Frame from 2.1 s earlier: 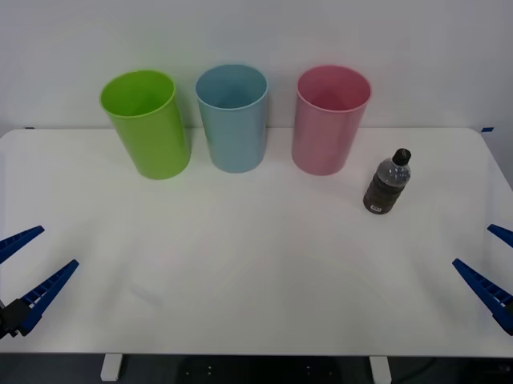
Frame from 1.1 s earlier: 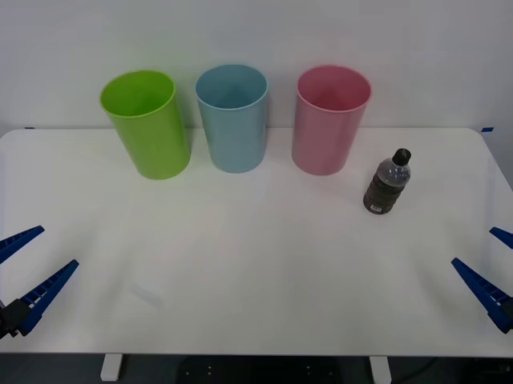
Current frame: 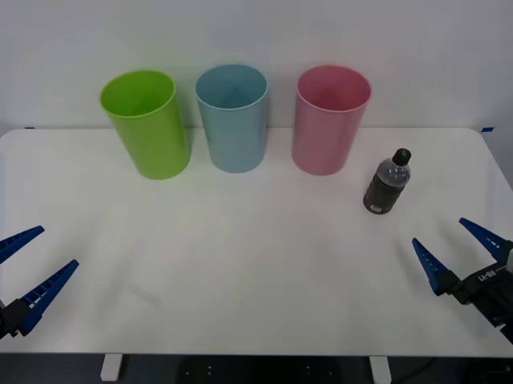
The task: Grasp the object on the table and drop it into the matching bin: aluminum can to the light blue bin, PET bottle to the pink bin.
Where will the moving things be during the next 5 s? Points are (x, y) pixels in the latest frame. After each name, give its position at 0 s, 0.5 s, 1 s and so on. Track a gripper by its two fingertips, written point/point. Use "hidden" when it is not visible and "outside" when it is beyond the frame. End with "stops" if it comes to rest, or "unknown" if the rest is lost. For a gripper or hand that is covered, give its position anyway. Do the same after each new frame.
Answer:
PET bottle with black label and cap: (388, 182) (388, 182) (388, 182) (388, 182) (388, 182) (388, 182) (388, 182) (388, 181) (388, 173) (393, 154) (400, 126)
robot's right gripper: (418, 240)/(461, 222) (402, 231)/(445, 215) (389, 220)/(433, 207) (381, 211)/(425, 199) (370, 202)/(411, 191) (360, 187)/(400, 177) (361, 184)/(400, 174) (373, 180)/(384, 177) (372, 171)/(383, 168) (376, 158)/(387, 156) (380, 134)/(390, 133)

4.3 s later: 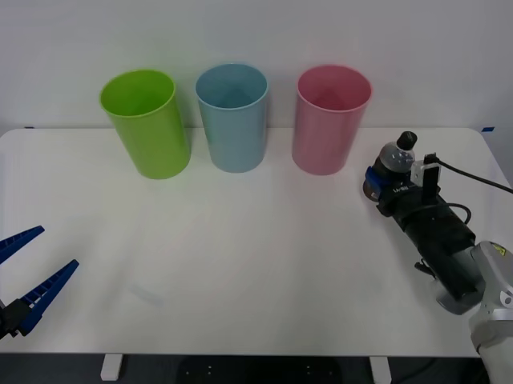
PET bottle with black label and cap: (390, 167) (397, 139) (404, 111) (408, 79) (391, 52) (372, 35) (358, 31) (348, 42) (338, 86) (328, 120) (325, 120)
robot's right gripper: (374, 165)/(385, 163) (377, 147)/(388, 146) (383, 117)/(393, 115) (381, 78)/(392, 75) (364, 51)/(375, 47) (350, 35)/(360, 32) (337, 36)/(347, 33) (331, 36)/(342, 34) (323, 38)/(352, 30) (317, 36)/(357, 25) (327, 35)/(368, 23)

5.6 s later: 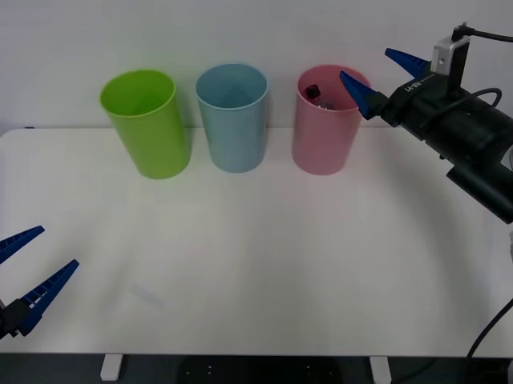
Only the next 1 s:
robot's right gripper: (344, 73)/(386, 53) (366, 128)/(408, 99) (383, 179)/(418, 143)

